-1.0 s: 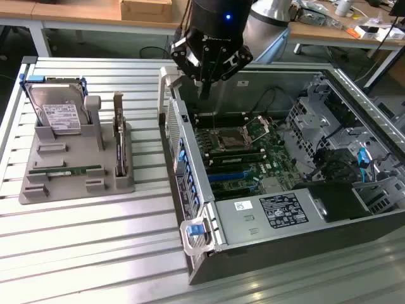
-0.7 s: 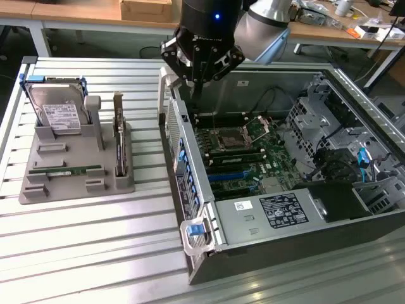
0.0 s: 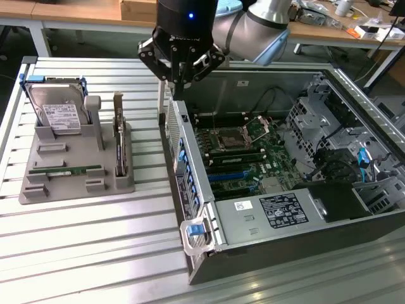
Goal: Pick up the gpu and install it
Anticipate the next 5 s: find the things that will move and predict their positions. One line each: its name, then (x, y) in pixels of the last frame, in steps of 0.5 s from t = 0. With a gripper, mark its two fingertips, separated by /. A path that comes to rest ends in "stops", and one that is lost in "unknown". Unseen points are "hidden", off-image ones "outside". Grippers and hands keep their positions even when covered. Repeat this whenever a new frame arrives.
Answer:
gripper: (146, 94)/(146, 94) (110, 98)/(110, 98) (87, 100)/(87, 100) (87, 100)/(87, 100) (87, 100)/(87, 100) (90, 100)/(84, 101) (98, 103)/(76, 104) (100, 113)/(79, 114) (101, 116)/(81, 117) (102, 123)/(83, 124) (103, 130)/(84, 131)

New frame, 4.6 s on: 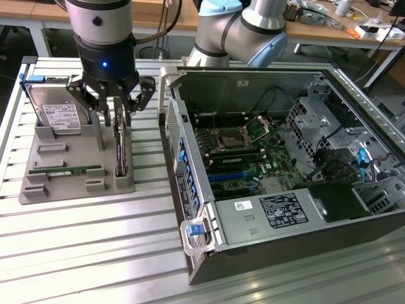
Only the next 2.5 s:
gripper: (102, 124)/(83, 125) (103, 131)/(84, 132) (102, 138)/(84, 139) (103, 144)/(86, 145) (104, 147)/(86, 149) (100, 148)/(91, 149)

